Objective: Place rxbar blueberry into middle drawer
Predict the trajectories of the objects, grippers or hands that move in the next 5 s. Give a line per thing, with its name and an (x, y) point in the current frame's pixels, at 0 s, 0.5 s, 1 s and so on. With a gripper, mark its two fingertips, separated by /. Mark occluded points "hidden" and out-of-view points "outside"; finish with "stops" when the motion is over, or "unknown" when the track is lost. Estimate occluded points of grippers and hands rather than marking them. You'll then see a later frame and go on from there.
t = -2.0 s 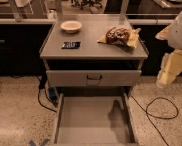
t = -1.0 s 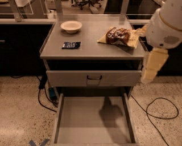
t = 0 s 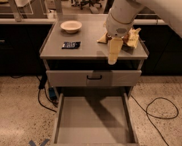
robot gripper with yellow fingers: (112, 63)/(104, 25) (109, 59)/(100, 22) (101, 51)/(90, 17) (88, 42)/(77, 14) (85, 41)/(75, 13) (81, 45)/(72, 19) (73, 54)/(65, 31) (70, 59)/(63, 39) (69, 58)/(62, 39) (68, 58)/(61, 39) (67, 58)/(61, 37)

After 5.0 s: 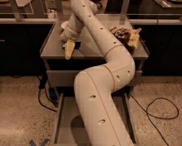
dark blue rxbar blueberry bar: (71, 45) (71, 45) (71, 45) (71, 45) (71, 45) (71, 45) (71, 45) (71, 45) (73, 46) (75, 46) (75, 43)
robot gripper with yellow fingers: (67, 58)/(61, 37) (67, 58)/(62, 37) (67, 57)/(62, 35) (66, 54)/(63, 31) (66, 54)/(64, 31) (66, 55)/(65, 33) (66, 55)/(65, 34) (66, 55)/(65, 34) (65, 54)/(65, 36) (64, 51)/(65, 39) (64, 47)/(65, 42)

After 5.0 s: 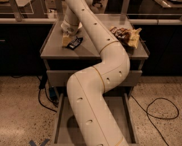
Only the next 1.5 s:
dark blue rxbar blueberry bar: (75, 43) (72, 44) (66, 46) (66, 46)
robot gripper with yellow fingers: (64, 47)/(65, 42) (62, 42)/(63, 39) (61, 33)/(62, 30) (62, 27)/(62, 25)

